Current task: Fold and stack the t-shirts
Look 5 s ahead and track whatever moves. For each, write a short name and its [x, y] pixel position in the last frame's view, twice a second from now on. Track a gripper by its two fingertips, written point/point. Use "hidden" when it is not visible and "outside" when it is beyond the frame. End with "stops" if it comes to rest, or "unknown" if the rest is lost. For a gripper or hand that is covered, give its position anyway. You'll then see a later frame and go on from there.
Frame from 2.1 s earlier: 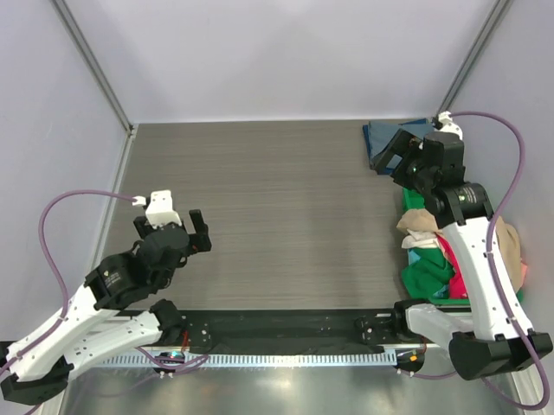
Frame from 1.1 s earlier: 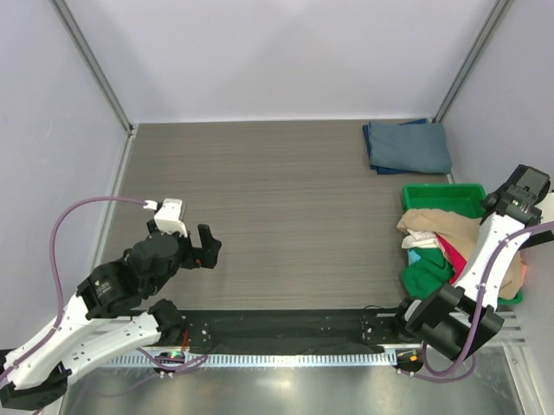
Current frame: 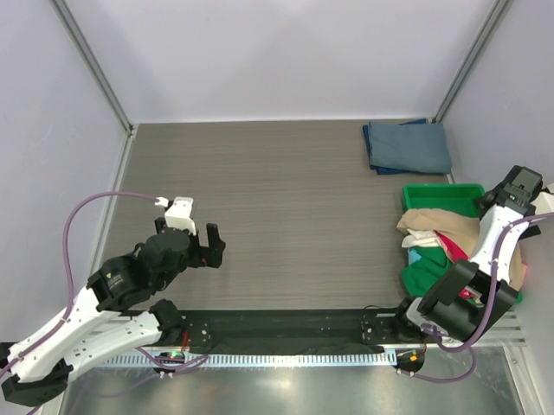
tan t-shirt: [467, 243] [465, 225] [455, 183] [375, 199] [286, 238] [260, 249] stops
robot's left gripper: [192, 238]/[225, 243] [194, 239]/[227, 244] [192, 238]/[225, 243] [185, 236]/[218, 239] [166, 235]/[199, 233] [187, 232]/[222, 231] [233, 214]/[259, 211] [306, 190]/[330, 197] [314, 206]/[327, 212] [316, 195]/[331, 201] [318, 197]/[330, 202]
robot's right gripper: [484, 213]/[496, 240] [492, 220]/[492, 221] [484, 125]/[485, 126] [379, 27]/[380, 27] [342, 211]/[363, 229] [284, 226]/[311, 231] [322, 202]/[349, 212] [352, 200]/[379, 215] [358, 203]/[384, 219] [356, 207]/[383, 222] [356, 210]/[383, 224]

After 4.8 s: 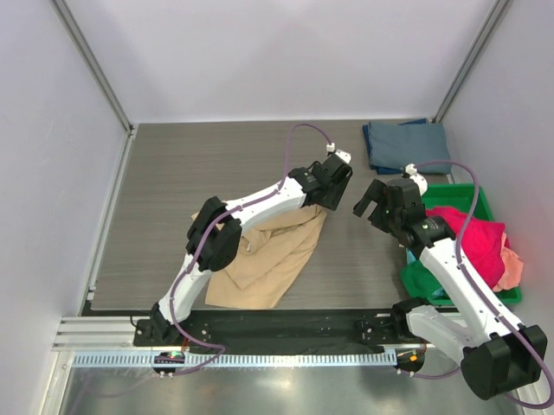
tan t-shirt: [260, 249] [260, 249] [260, 249] [258, 248] [248, 245] [248, 245] [248, 245] [247, 245] [246, 247] [242, 235] [243, 214]
robot's left gripper: [316, 195]/[332, 202] [316, 198]/[330, 204] [320, 203]/[320, 203] [285, 168]/[285, 168] [251, 190]/[251, 190] [251, 195]/[251, 195] [246, 195]/[246, 195] [245, 195]/[245, 195] [242, 193]/[242, 193] [217, 161]/[218, 161] [178, 161]/[179, 161]
robot's right gripper: [356, 207]/[383, 222] [356, 211]/[383, 226] [356, 212]/[383, 226] [312, 224]/[339, 228] [270, 262]/[294, 257] [264, 271]/[287, 265] [258, 272]/[280, 266] [251, 274]/[268, 269] [262, 269]/[263, 269] [295, 225]/[295, 225] [324, 191]/[324, 191]

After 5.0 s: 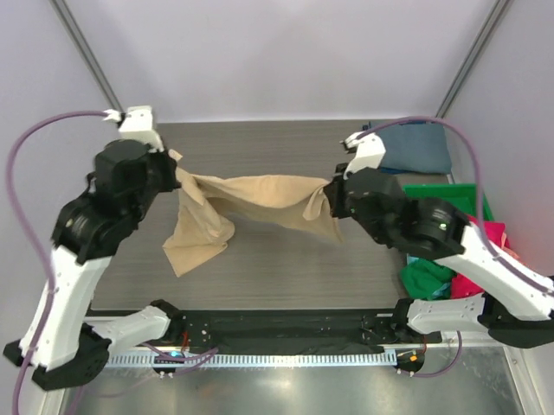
tan t-shirt: [243, 213] [215, 222] [257, 201] [310, 212] [315, 213] [315, 213] [313, 213] [261, 209] stops
robot's left gripper: [173, 160]/[174, 160] [88, 156]/[89, 156] [69, 104]/[70, 104] [179, 167]/[207, 161] [201, 200]/[228, 191] [243, 230]/[269, 222] [258, 224]/[258, 224] [173, 194]/[199, 186] [213, 261]/[238, 255] [226, 273]/[249, 267] [230, 274]/[250, 269]
robot's right gripper: [327, 187]/[327, 187] [368, 158]/[368, 158] [417, 125]/[417, 125] [355, 160]/[384, 169] [352, 180]/[381, 191] [347, 193]/[376, 203] [348, 194]/[377, 203] [337, 195]/[366, 203] [330, 176]/[348, 179] [333, 174]/[346, 177] [336, 174]/[337, 174]

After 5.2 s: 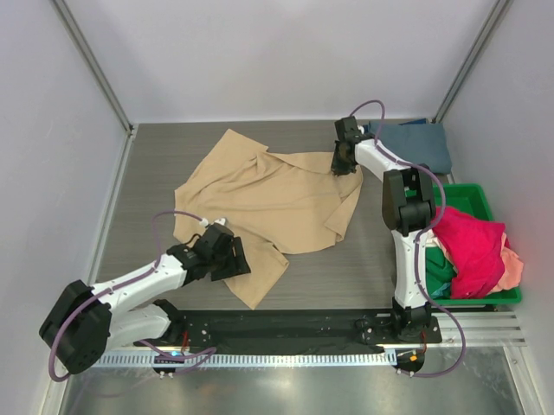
tan t-shirt: [258, 208] [261, 207] [264, 206] [264, 206] [264, 206] [264, 206] [264, 206] [264, 206] [268, 207] [272, 207] [273, 207]
robot's left gripper: [232, 274]/[249, 270] [240, 275]/[240, 275] [220, 276]/[238, 270] [212, 258]/[233, 252] [191, 243]/[219, 240] [190, 243]/[217, 240] [189, 243]/[216, 240] [189, 243]/[216, 240] [190, 243]/[216, 240] [203, 266]/[225, 261] [204, 270]/[228, 262]
robot's right gripper: [337, 174]/[338, 174] [338, 142]/[338, 142] [334, 118]/[355, 130] [324, 143]/[350, 152] [316, 220]/[342, 222] [320, 218]/[334, 218] [326, 220]/[333, 220] [332, 221]/[332, 221] [373, 212]/[373, 212] [386, 230]/[386, 230] [379, 228]/[379, 228]

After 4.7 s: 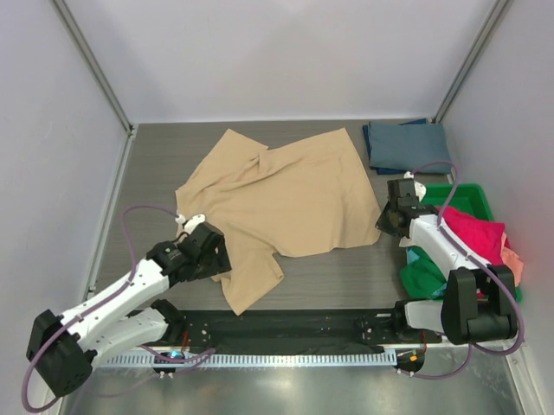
tan t-shirt: [273, 207] [272, 208] [268, 212] [266, 213] [264, 214] [263, 214] [263, 214] [264, 214] [267, 211] [271, 214] [277, 210]
robot's left gripper: [204, 271]/[228, 265] [204, 267]/[219, 261] [188, 252]/[188, 252] [173, 258]/[192, 237] [191, 278]/[212, 263] [193, 307]/[215, 293] [198, 310]/[221, 295] [213, 307]/[220, 303] [216, 279]/[216, 279] [205, 274]/[205, 274] [207, 253]/[208, 253]
robot's right gripper: [382, 228]/[382, 228] [377, 230]/[377, 230] [374, 231]/[374, 231] [371, 235]/[371, 235] [368, 237]/[368, 237] [367, 237]/[367, 237] [365, 238]/[366, 238] [365, 237]/[365, 237] [372, 230]/[372, 230] [386, 239]/[386, 239] [385, 239]/[385, 239]

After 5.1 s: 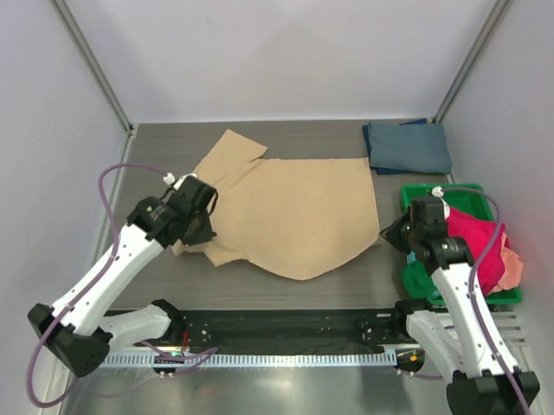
tan t-shirt: [279, 207] [275, 198] [275, 197] [275, 197] [275, 197] [275, 197] [272, 199] [269, 205] [268, 212] stops
robot's left gripper: [207, 237]/[208, 237] [208, 198]/[208, 198] [196, 186]/[218, 184] [182, 247]/[207, 230] [179, 258]/[199, 236] [173, 249]/[183, 234] [164, 219]/[165, 219] [160, 262]/[169, 240] [155, 229]/[167, 207] [169, 167]/[184, 151] [201, 144]/[217, 134]
robot's right gripper: [382, 233]/[382, 233] [382, 207]/[382, 207] [372, 190]/[390, 208] [365, 210]/[385, 230] [355, 226]/[373, 246] [363, 225]/[369, 233] [372, 230]/[373, 230] [363, 239]/[379, 259] [363, 215]/[381, 235] [339, 198]/[360, 213] [331, 202]/[352, 213]

